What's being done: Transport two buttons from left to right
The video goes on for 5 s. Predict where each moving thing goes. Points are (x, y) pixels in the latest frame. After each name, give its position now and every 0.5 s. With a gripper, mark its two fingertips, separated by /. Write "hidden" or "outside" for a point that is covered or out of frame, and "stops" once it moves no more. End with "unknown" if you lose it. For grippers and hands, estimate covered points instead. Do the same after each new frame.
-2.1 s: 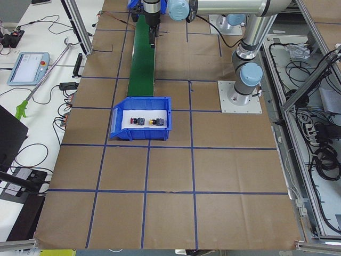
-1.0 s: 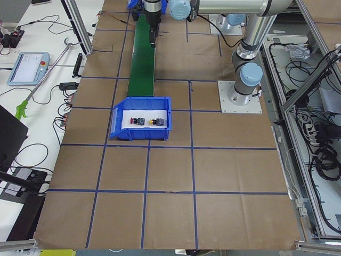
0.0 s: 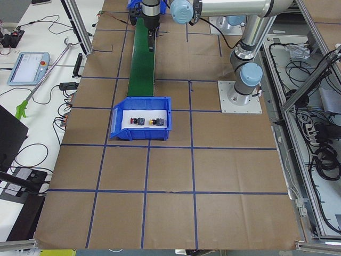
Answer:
yellow push button: (157, 122) (157, 122) (157, 122) (157, 122) (157, 122) (157, 122) (157, 122) (157, 122) (156, 122) (156, 122) (153, 116)
robot's left gripper: (152, 52)/(153, 41) (151, 68)/(151, 55) (154, 92)/(155, 78) (155, 111)/(155, 96) (156, 116)/(156, 102) (156, 122)/(158, 108) (157, 126)/(159, 113) (157, 128)/(158, 115) (157, 128)/(158, 116) (157, 125)/(158, 120) (154, 124)/(155, 118)

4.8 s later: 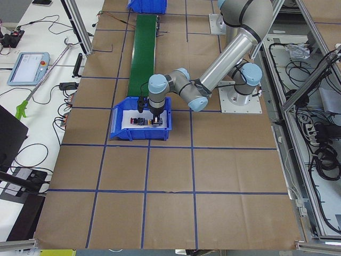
yellow push button: (156, 122) (149, 108) (142, 95) (135, 81) (135, 80) (135, 80) (136, 80) (136, 78) (136, 77) (137, 75) (137, 72)
robot's left gripper: (156, 125)/(156, 119) (152, 121)/(152, 115) (143, 108)/(144, 102) (136, 86)/(137, 81) (138, 79)/(139, 75) (137, 80)/(138, 75) (136, 83)/(138, 79) (137, 83)/(138, 78) (132, 78)/(135, 68) (129, 65)/(132, 54) (125, 75)/(129, 64)

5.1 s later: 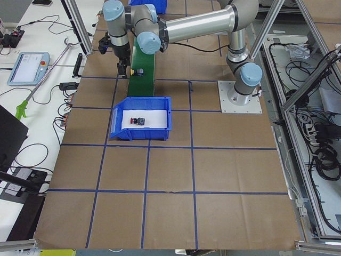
yellow push button: (137, 72) hidden hidden hidden hidden (139, 60) (139, 58) (139, 55) (139, 53) (139, 51) (140, 49)
red push button: (137, 121) (137, 121) (137, 121) (137, 121) (137, 121) (137, 121) (137, 121) (138, 121) (138, 121) (137, 119) (136, 108)
robot's left gripper: (125, 78)/(128, 66) (126, 99)/(129, 85) (128, 111)/(130, 97) (130, 119)/(132, 106) (132, 122)/(134, 109) (130, 123)/(133, 111) (131, 125)/(133, 112) (133, 125)/(134, 113) (135, 124)/(136, 118) (134, 122)/(134, 117) (131, 112)/(132, 107)
robot's right gripper: (178, 0)/outside outside outside (175, 0)/outside (175, 1)/outside (175, 2)/outside (175, 2)/outside (175, 2)/outside (175, 2)/outside (171, 2)/outside (164, 7)/outside

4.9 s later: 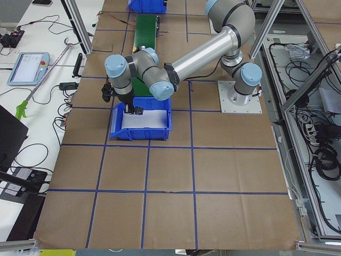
yellow push button: (140, 49) hidden hidden hidden hidden hidden hidden hidden (142, 33) hidden hidden
red push button: (136, 110) (134, 96) (132, 81) (133, 75) (136, 79) (139, 82) (140, 82) (140, 80) (141, 78) (141, 75) (141, 72)
robot's left gripper: (132, 114)/(132, 109) (128, 105)/(129, 100) (127, 84)/(127, 79) (132, 77)/(132, 73) (134, 82)/(134, 78) (136, 84)/(135, 80) (139, 86)/(137, 78) (132, 79)/(131, 68) (135, 66)/(134, 55) (141, 55)/(143, 44) (144, 53)/(146, 42)
robot's right gripper: (165, 6)/outside (162, 8)/(161, 1) (157, 11)/(157, 4) (154, 13)/(155, 6) (154, 14)/(154, 7) (151, 17)/(152, 11) (151, 17)/(151, 11) (150, 18)/(151, 11) (149, 20)/(150, 14) (145, 24)/(146, 18) (139, 27)/(140, 21)

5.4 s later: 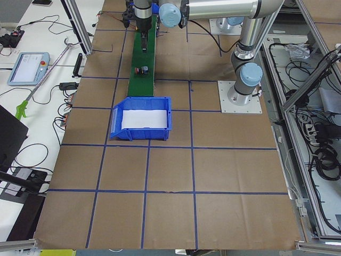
red push button: (141, 70) (142, 68) (142, 65) (142, 63) (142, 60) (142, 58) (142, 56) (143, 53) (143, 51) (143, 49) (143, 47)
robot's right gripper: (140, 29)/(141, 23) (144, 31)/(144, 24) (149, 26)/(149, 23) (148, 6)/(148, 4) outside outside outside (160, 3)/(160, 1) (160, 4)/(160, 1) (158, 2)/outside outside

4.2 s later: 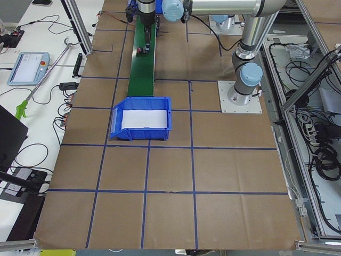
red push button: (143, 50) (143, 48) (143, 46) (143, 44) (144, 42) (144, 40) (144, 38) (144, 36) (145, 34) (145, 33) (145, 31)
robot's right gripper: (159, 4)/(159, 0) outside outside outside outside (149, 5)/outside (148, 6)/outside (148, 10)/(151, 4) (146, 17)/(148, 10) (145, 22)/(148, 15) (144, 25)/(147, 19)

